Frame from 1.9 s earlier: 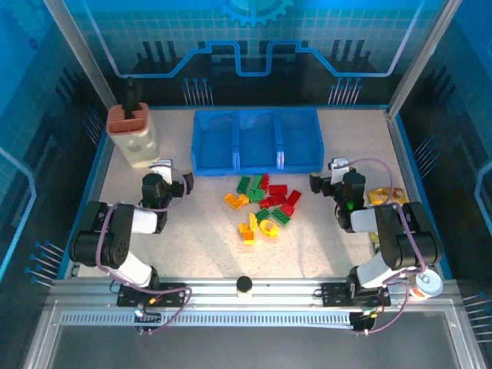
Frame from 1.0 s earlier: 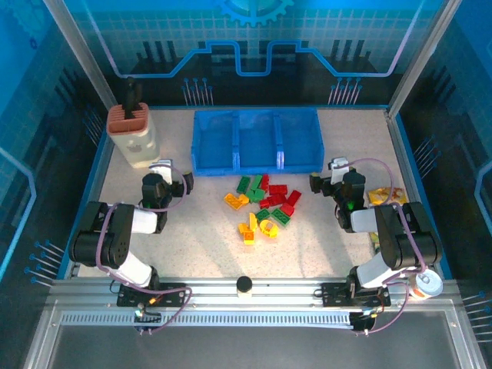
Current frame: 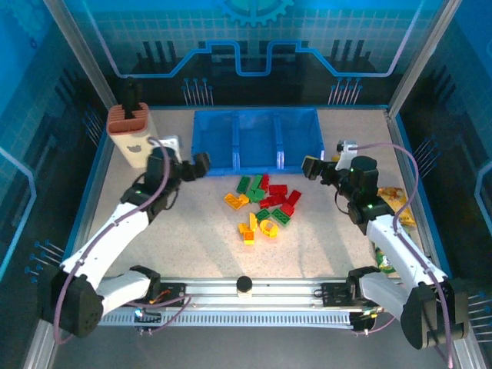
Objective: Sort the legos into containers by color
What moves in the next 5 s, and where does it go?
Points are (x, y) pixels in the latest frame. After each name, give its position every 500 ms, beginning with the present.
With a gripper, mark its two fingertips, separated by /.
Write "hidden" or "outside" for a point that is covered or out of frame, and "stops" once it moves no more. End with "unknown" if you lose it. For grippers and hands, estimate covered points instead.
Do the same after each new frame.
yellow square brick: (248, 238) (248, 238) hidden hidden hidden hidden hidden hidden hidden hidden (216, 156)
robot's left gripper: (177, 161)/(203, 157) (223, 208)/(244, 212) (229, 221)/(248, 226) (239, 233)/(256, 238) (241, 237)/(254, 241) (242, 236)/(250, 238) (240, 217)/(249, 219) (217, 183)/(226, 183) (203, 151)/(212, 149) (208, 148)/(216, 147) (207, 147)/(222, 144)
robot's right gripper: (308, 158)/(332, 158) (294, 185)/(316, 188) (293, 189)/(314, 191) (295, 190)/(315, 192) (298, 191)/(317, 193) (298, 192)/(317, 194) (298, 192)/(317, 194) (297, 193)/(316, 195) (295, 197)/(314, 198) (295, 204)/(314, 205) (290, 209)/(309, 208)

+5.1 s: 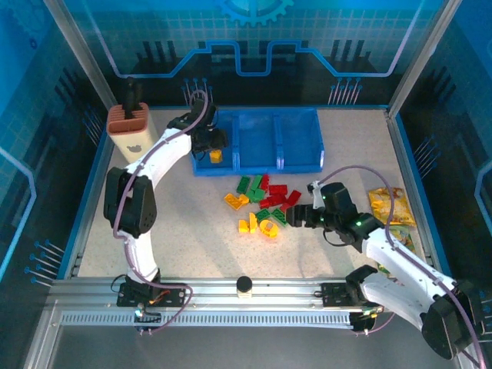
yellow square brick: (216, 156) (211, 147) (211, 147) (211, 147) (211, 147) (211, 147) (211, 147) hidden (211, 141) stops
yellow round brick: (269, 228) (269, 228) (269, 228) (269, 228) (269, 228) hidden hidden hidden hidden (217, 153) (217, 153)
robot's left gripper: (206, 146)/(222, 143) (196, 158)/(214, 155) (183, 185)/(202, 183) (181, 191)/(199, 188) (180, 194)/(198, 191) (178, 196)/(195, 194) (175, 199)/(192, 196) (175, 204)/(191, 200) (176, 208)/(192, 204) (197, 209)/(215, 209) (227, 206)/(245, 210)
robot's right gripper: (288, 213)/(307, 211) (271, 227)/(287, 218) (261, 231)/(274, 220) (264, 231)/(277, 220) (265, 235)/(274, 226) (258, 227)/(265, 220) (224, 182)/(233, 176) (213, 158)/(221, 153) (208, 156)/(224, 147) (227, 158)/(247, 147) (269, 208)/(286, 199)

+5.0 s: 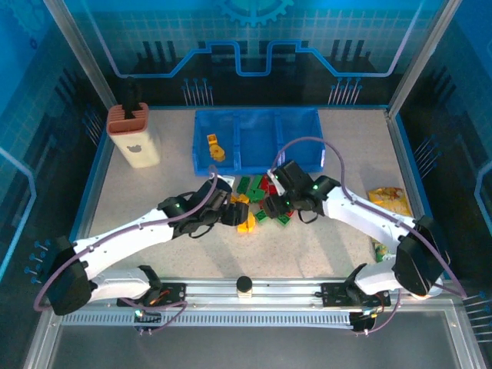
green rectangular brick: (281, 217) (281, 217) (280, 217) (278, 215) (269, 196) (260, 169) (253, 153) stops
robot's left gripper: (227, 207)/(244, 210) (238, 207)/(255, 211) (237, 207)/(254, 211) (223, 206)/(240, 208) (214, 211)/(231, 212) (214, 213)/(231, 215) (221, 212)/(238, 216) (253, 209)/(270, 215) (254, 213)/(272, 220) (251, 211)/(268, 220) (253, 214)/(266, 221)
robot's right gripper: (269, 207)/(286, 198) (280, 225)/(296, 218) (279, 226)/(293, 221) (281, 226)/(289, 223) (270, 185)/(278, 182) (260, 152)/(268, 150) (252, 148)/(270, 142) (283, 166)/(306, 161) (291, 182)/(313, 179) (293, 193)/(314, 190) (294, 194)/(315, 192)

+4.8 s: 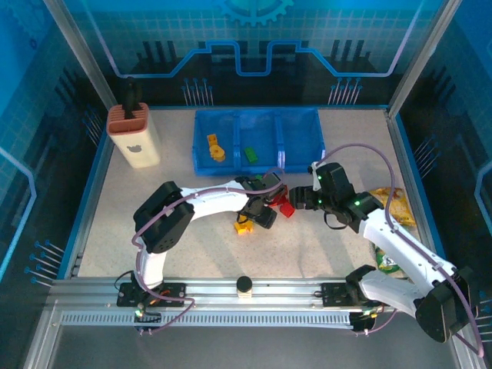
robot's left gripper: (250, 213)/(266, 222) (256, 215)/(269, 223) (257, 217)/(270, 226) (258, 221)/(269, 228) (260, 206)/(268, 211) (255, 144)/(265, 145) (252, 149)/(266, 150) (233, 161)/(249, 162) (213, 199)/(229, 200) (203, 207)/(220, 207) (200, 210)/(216, 210)
robot's right gripper: (294, 194)/(315, 192) (299, 191)/(320, 190) (303, 194)/(324, 194) (304, 197)/(325, 196) (308, 196)/(329, 196) (306, 199)/(328, 199) (304, 205)/(325, 205) (293, 215)/(312, 213) (283, 213)/(302, 210) (280, 213)/(291, 210) (285, 200)/(293, 198)

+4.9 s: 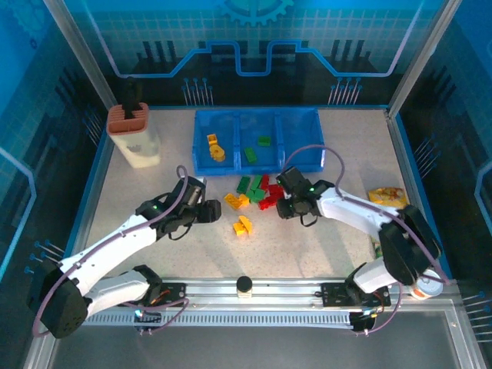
red rectangular brick: hidden (293, 199) (293, 199) (293, 199) (293, 199) (293, 199) (298, 201) (303, 185) (307, 164) (304, 158) (301, 160)
robot's left gripper: (200, 209)/(217, 209) (206, 217)/(222, 217) (205, 219)/(221, 219) (206, 219)/(222, 220) (208, 219)/(225, 220) (208, 219)/(225, 220) (208, 219)/(225, 219) (209, 219)/(226, 219) (210, 221)/(226, 222) (210, 224)/(228, 225) (228, 226)/(245, 227)
robot's right gripper: (283, 210)/(291, 207) (297, 151)/(305, 150) (290, 148)/(306, 147) (289, 168)/(307, 166) (291, 193)/(308, 197) (289, 194)/(304, 200) (294, 200)/(302, 203) (304, 170)/(311, 172) (305, 143)/(314, 145) (298, 143)/(317, 147) (304, 173)/(323, 177)

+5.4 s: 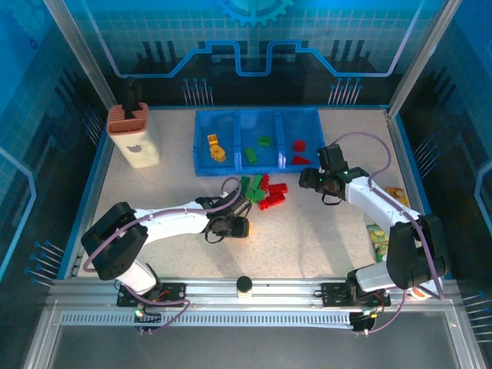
yellow sloped brick: hidden hidden hidden hidden hidden hidden (222, 162) (222, 162) hidden (218, 160) (207, 161)
yellow curved brick: (246, 224) (246, 224) (246, 224) (246, 224) (246, 224) (246, 224) (245, 224) (237, 210) (222, 163) (226, 155) (224, 155)
robot's left gripper: (230, 230)/(243, 230) (230, 228)/(237, 228) (221, 200)/(228, 200) (212, 162)/(219, 161) (215, 147)/(226, 145) (208, 172)/(221, 171) (193, 202)/(207, 200) (189, 205)/(204, 203) (186, 212)/(200, 210) (188, 215)/(202, 212) (201, 214)/(218, 212)
robot's right gripper: (305, 180)/(323, 185) (306, 185)/(324, 190) (308, 192)/(326, 197) (301, 197)/(319, 201) (302, 203)/(320, 206) (273, 224)/(291, 218) (242, 224)/(257, 216) (232, 210)/(236, 208) (223, 155)/(227, 153) (218, 148)/(234, 142) (240, 158)/(259, 152)

